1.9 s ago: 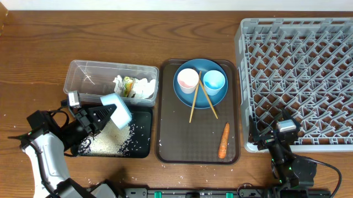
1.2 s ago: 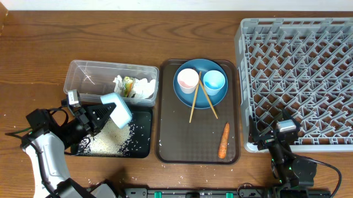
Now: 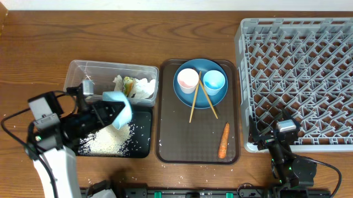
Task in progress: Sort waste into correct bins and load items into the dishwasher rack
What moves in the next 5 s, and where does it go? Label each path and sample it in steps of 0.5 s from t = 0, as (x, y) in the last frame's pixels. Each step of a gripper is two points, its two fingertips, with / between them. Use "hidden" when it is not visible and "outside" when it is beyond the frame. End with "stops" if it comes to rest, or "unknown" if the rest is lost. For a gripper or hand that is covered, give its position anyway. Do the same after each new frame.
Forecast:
light blue bowl: (119, 109) (144, 116) hidden (176, 134) stops
robot's left gripper: (124, 104)/(125, 104) (152, 117)/(152, 117) (181, 132)/(181, 132) (188, 137)/(190, 138) (187, 135)/(193, 137) (188, 133)/(195, 135) (204, 135)/(210, 138) (212, 137)/(223, 143) (217, 142)/(229, 150) (220, 144)/(231, 152) (218, 142)/(227, 149)

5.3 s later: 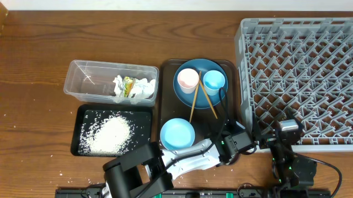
robot's left gripper: (218, 142)/(223, 146) (216, 140)/(221, 143) (162, 129)/(168, 131) (131, 129)/(136, 128) (130, 134)/(135, 134) (129, 134)/(136, 134) (128, 134)/(138, 133) (129, 111)/(142, 109) (118, 102)/(139, 99) (119, 102)/(141, 98) (116, 103)/(146, 97)
robot's right gripper: (254, 115)/(285, 110) (252, 116)/(282, 110) (252, 116)/(282, 110) (252, 116)/(282, 110) (252, 116)/(282, 110) (252, 116)/(282, 110) (252, 116)/(282, 110) (252, 116)/(282, 110) (251, 116)/(280, 110) (240, 125)/(266, 110) (243, 98)/(267, 90)

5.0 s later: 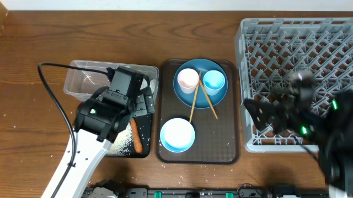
wooden chopstick: (207, 97) (207, 97) (207, 97) (207, 97) (207, 97) (205, 90) (221, 77) (266, 55) (263, 56) (253, 65) hidden
robot's left gripper: (116, 103)/(146, 97) (97, 106)/(124, 90) stops
robot's right gripper: (245, 100)/(270, 92) (210, 93)/(224, 91) (211, 98)/(219, 97) (209, 100)/(217, 98) (206, 106)/(211, 105) (208, 107)/(208, 107) (214, 89)/(214, 89) (273, 72)/(273, 72) (263, 72)/(263, 72) (252, 78)/(257, 78) (251, 85)/(262, 84)

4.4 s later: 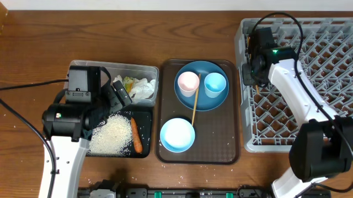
wooden chopstick: (196, 100) (196, 100) (196, 100) (196, 100) (196, 100) (196, 100) (196, 100) (196, 100) (197, 100) (197, 93) (218, 73)
robot's right gripper: (254, 78)/(255, 78) (251, 84)/(263, 83) (220, 81)/(230, 81) (192, 102)/(194, 102) (193, 109)/(198, 110) (191, 116)/(198, 118) (190, 117)/(195, 118) (192, 118)/(195, 119) (194, 118)/(194, 118) (195, 113)/(195, 113) (222, 100)/(222, 100)

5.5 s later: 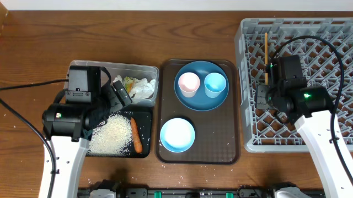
wooden chopstick: (266, 67) (264, 69) (262, 70) (260, 75) (257, 81) (255, 86) stops
robot's left gripper: (97, 108)/(124, 93) (97, 108)/(124, 93) (97, 108)/(124, 93) (97, 108)/(124, 93) (97, 108)/(124, 93) (97, 108)/(124, 93) (97, 108)/(124, 93) (98, 106)/(124, 90) (105, 118)/(130, 101) (130, 116)/(152, 106) (147, 131)/(165, 128)
robot's right gripper: (267, 95)/(267, 95) (268, 95)/(268, 95) (266, 95)/(266, 95) (263, 93)/(263, 93) (260, 93)/(265, 93) (255, 94)/(265, 93) (238, 99)/(250, 99) (229, 100)/(245, 100) stops

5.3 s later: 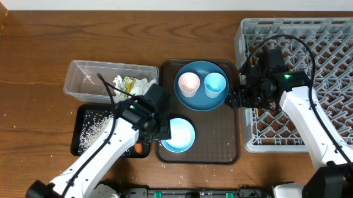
light blue bowl: (178, 135) (178, 135) (178, 135) (179, 134) (184, 132) (187, 130) stops
pink cup: (189, 84) (189, 84) (189, 84) (189, 84) (189, 84) (189, 84) (189, 84) (189, 84) (190, 85) (189, 87) (174, 65)
robot's left gripper: (150, 136)/(167, 133) (152, 139)/(167, 136) (159, 136)/(174, 134) (159, 140)/(168, 138) (164, 135)/(172, 134) (174, 121)/(182, 120) (175, 76)/(185, 75) (178, 84)/(185, 82) (179, 84)/(183, 84) (179, 86)/(180, 86) (162, 67)/(162, 67)
robot's right gripper: (226, 101)/(243, 101) (227, 101)/(244, 101) (227, 101)/(244, 101) (227, 101)/(244, 101) (225, 102)/(248, 102) (225, 103)/(249, 102) (229, 102)/(252, 102) (229, 102)/(252, 102) (229, 102)/(253, 102) (229, 103)/(253, 103) (226, 102)/(248, 100)

